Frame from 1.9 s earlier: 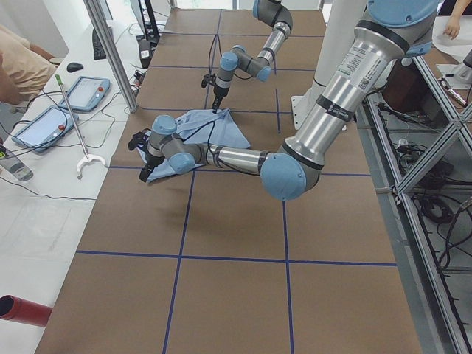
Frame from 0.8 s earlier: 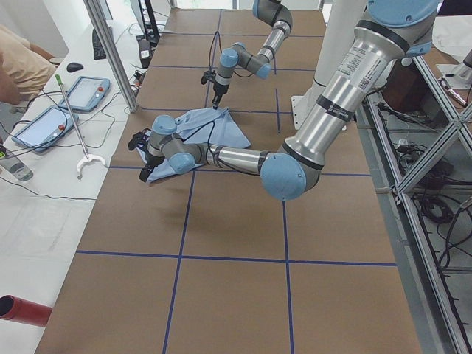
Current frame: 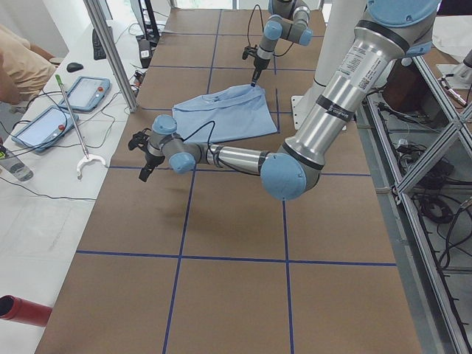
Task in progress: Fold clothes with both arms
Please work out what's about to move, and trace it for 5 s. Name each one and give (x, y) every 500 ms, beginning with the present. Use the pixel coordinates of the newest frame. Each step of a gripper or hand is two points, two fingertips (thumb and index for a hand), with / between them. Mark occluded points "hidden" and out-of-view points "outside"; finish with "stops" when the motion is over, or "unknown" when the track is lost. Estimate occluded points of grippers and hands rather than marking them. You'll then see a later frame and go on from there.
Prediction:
hand on the right: outside outside outside outside outside outside (451, 49)/(456, 53) (449, 38)/(454, 43) (448, 31)/(453, 36) (452, 36)/(455, 42) (451, 35)/(454, 41)
robot's left gripper: (144, 180)/(155, 166) (144, 178)/(155, 165) (158, 174)/(167, 159) (179, 164)/(186, 147) stops
robot's right gripper: (252, 86)/(252, 86) (264, 90)/(264, 89) (259, 91)/(261, 84) (262, 96)/(261, 87) (268, 99)/(265, 93) (271, 100)/(268, 95) (269, 98)/(269, 98) (268, 96)/(268, 96) (269, 90)/(269, 90) (273, 92)/(273, 90) (268, 94)/(265, 86)

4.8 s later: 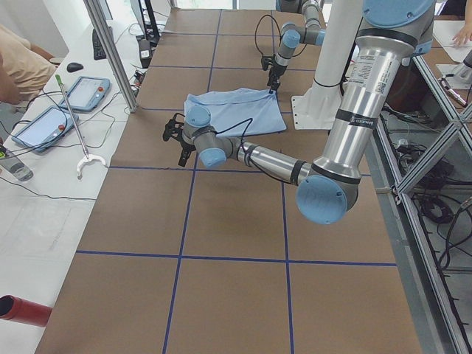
hand on the right: (454, 39)/(457, 45) (447, 29)/(451, 35) (440, 19)/(445, 24) (440, 21)/(445, 25) (446, 32)/(451, 36) (452, 44)/(457, 48) (453, 46)/(457, 50) (448, 38)/(452, 43) (443, 31)/(447, 37) outside outside
robot's right gripper: (271, 93)/(269, 87) (265, 96)/(262, 86) (265, 97)/(264, 93) (265, 95)/(265, 95) (264, 93)/(264, 93) (267, 93)/(267, 92) (266, 96)/(265, 86) (252, 97)/(250, 86) (249, 99)/(246, 88) (249, 99)/(246, 88) (245, 93)/(242, 82)

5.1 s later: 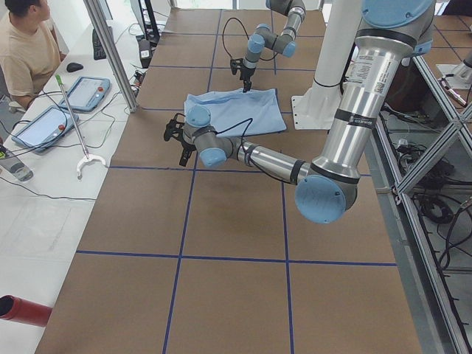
robot's left gripper: (183, 163)/(191, 146) (183, 163)/(191, 146) (183, 163)/(191, 146) (183, 163)/(191, 146) (183, 162)/(191, 146) (183, 162)/(191, 145) (194, 152)/(199, 135) (232, 135)/(233, 117) (262, 128)/(258, 111) (274, 131)/(268, 116) (277, 132)/(271, 118)
robot's right gripper: (244, 92)/(241, 81) (241, 89)/(238, 78) (224, 99)/(223, 87) (218, 102)/(217, 90) (217, 98)/(215, 86) (214, 90)/(212, 78) (218, 86)/(217, 76) (235, 84)/(237, 78) (252, 84)/(256, 81) stops

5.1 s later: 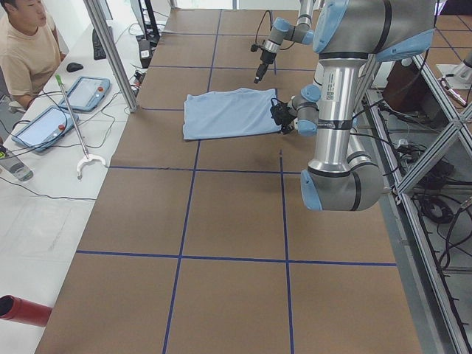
hand on the right: outside outside outside outside outside outside outside outside outside (457, 26)/(467, 30) (449, 22)/(458, 24)
robot's left gripper: (278, 132)/(272, 118) (282, 132)/(276, 119) (283, 130)/(277, 117) (283, 131)/(277, 118) (283, 131)/(278, 119) (281, 128)/(279, 122) (280, 123)/(280, 122) stops
robot's right gripper: (255, 84)/(259, 81) (255, 84)/(259, 81) (255, 84)/(259, 81) (255, 84)/(259, 81) (255, 84)/(259, 81) (256, 85)/(259, 82) (258, 87)/(263, 86) (263, 93)/(269, 90) (267, 96)/(273, 91) stops

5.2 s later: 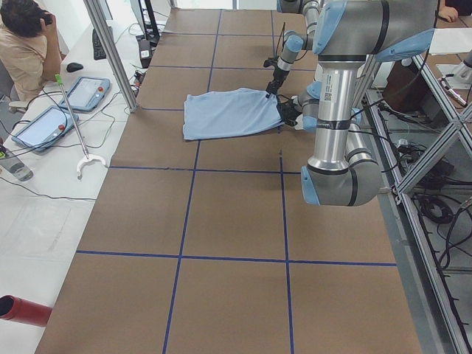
hand on the left: (41, 20)/(47, 13) (40, 20)/(45, 12) (39, 20)/(43, 11) (38, 20)/(41, 10) (37, 18)/(39, 8) (36, 16)/(37, 7) (35, 14)/(35, 5) (23, 17)/(27, 8) (15, 18)/(20, 9) (8, 19)/(13, 10) (4, 19)/(9, 10)
hand on the right: (445, 20)/(454, 21) (444, 20)/(452, 21) (443, 20)/(450, 20) (441, 20)/(448, 20) (440, 21)/(446, 22) (439, 21)/(443, 24) (437, 22)/(440, 27) (436, 27)/(439, 33) outside outside outside

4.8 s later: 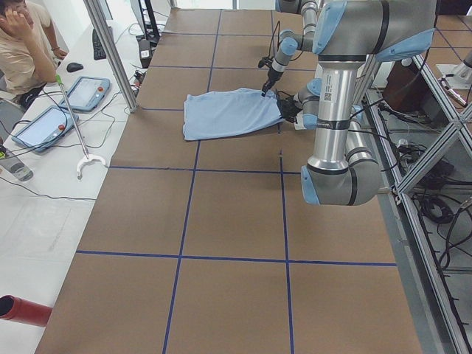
robot's left gripper: (281, 118)/(280, 117) (281, 117)/(280, 117) (283, 106)/(283, 106) (289, 89)/(289, 89) (269, 94)/(269, 93) (240, 109)/(240, 108) (224, 119)/(224, 118) (219, 129)/(219, 128) (219, 132)/(218, 129) (215, 134)/(216, 119) (213, 133)/(215, 118)
robot's right gripper: (263, 96)/(266, 92) (263, 94)/(263, 94) (263, 88)/(264, 88) (269, 72)/(269, 72) (257, 79)/(258, 79) (233, 91)/(233, 91) (223, 96)/(223, 96) (219, 99)/(220, 98) (214, 101)/(216, 100) (214, 102)/(221, 95) (229, 109)/(232, 100)

